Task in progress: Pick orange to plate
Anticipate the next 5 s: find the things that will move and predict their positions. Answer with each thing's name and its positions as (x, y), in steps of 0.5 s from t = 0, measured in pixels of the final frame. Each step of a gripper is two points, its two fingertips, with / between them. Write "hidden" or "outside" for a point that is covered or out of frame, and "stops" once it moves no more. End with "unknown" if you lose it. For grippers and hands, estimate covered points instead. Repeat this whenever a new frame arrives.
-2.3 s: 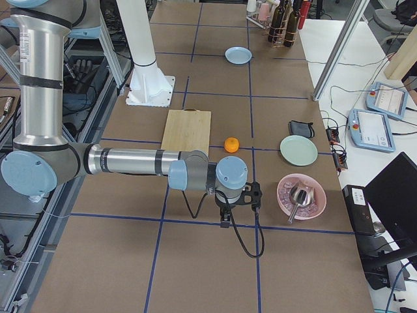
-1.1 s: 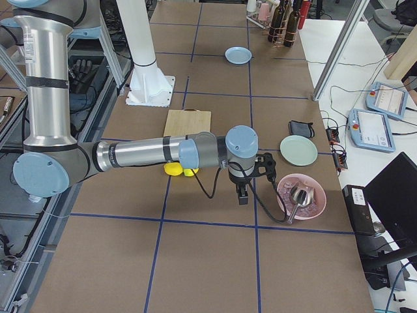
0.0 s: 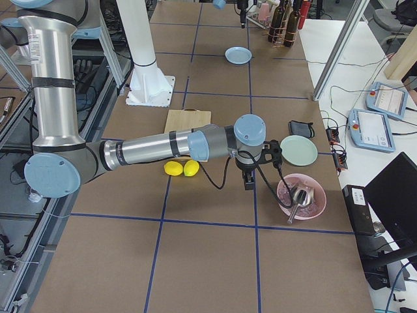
light blue plate: (238, 55) (238, 55) (238, 55) (238, 55) (238, 55) (237, 55) (238, 54) (241, 60) (245, 66) (242, 75) (237, 84)
robot's left gripper: (244, 23)/(242, 28) (241, 36)/(241, 42) (239, 42)/(239, 48) (238, 44)/(238, 50) (238, 48)/(238, 51) (237, 49)/(237, 49) (239, 45)/(239, 45) (248, 42)/(248, 42) (240, 62)/(240, 62) (231, 82)/(231, 82) (230, 82)/(231, 82)
robot's right gripper: (244, 163)/(247, 185) (244, 161)/(247, 183) (244, 161)/(247, 183) (244, 160)/(247, 182) (244, 160)/(247, 181) (244, 158)/(247, 179) (245, 155)/(247, 177) (245, 148)/(246, 168) (243, 136)/(243, 154) (241, 128)/(241, 145) (241, 127)/(240, 144)

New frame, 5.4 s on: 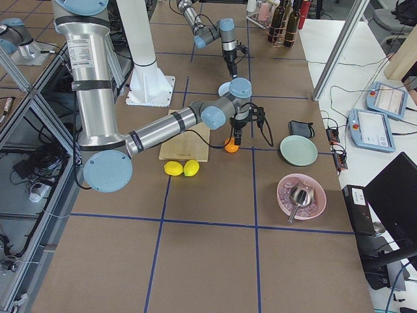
orange: (231, 145) (231, 145) (231, 145) (231, 145) (233, 139) (236, 125) (239, 111) (238, 101) (236, 92) stops
robot's left gripper: (232, 76)/(234, 79) (237, 63)/(240, 67) (239, 59)/(241, 64) (239, 59)/(241, 63) (239, 59)/(241, 63) (240, 57)/(242, 62) (243, 47)/(244, 52) (245, 30)/(243, 37) (243, 24)/(239, 32) (247, 12)/(244, 20) (247, 7)/(245, 15)
robot's right gripper: (237, 128)/(237, 144) (232, 128)/(233, 143) (232, 132)/(233, 146) (231, 136)/(232, 150) (229, 139)/(230, 152) (233, 133)/(234, 143) (238, 111)/(239, 122) (236, 94)/(237, 104) (234, 86)/(234, 95) stops

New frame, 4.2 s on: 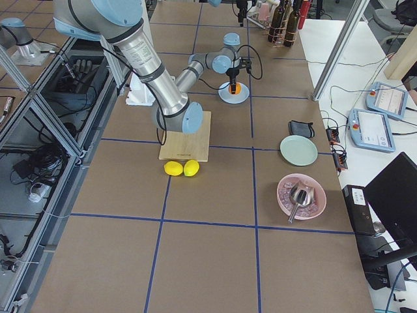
robot's left gripper: (244, 19)/(241, 27) (247, 9)/(245, 17) (247, 6)/(245, 15) outside/(244, 6) outside outside stops
robot's right gripper: (233, 86)/(234, 94) (233, 86)/(234, 94) (234, 82)/(235, 92) (236, 81)/(237, 92) (241, 91)/(243, 103) (252, 114)/(256, 130) (250, 152)/(256, 171) (235, 178)/(238, 199) (231, 189)/(232, 212) (230, 193)/(231, 217) (230, 195)/(230, 218)

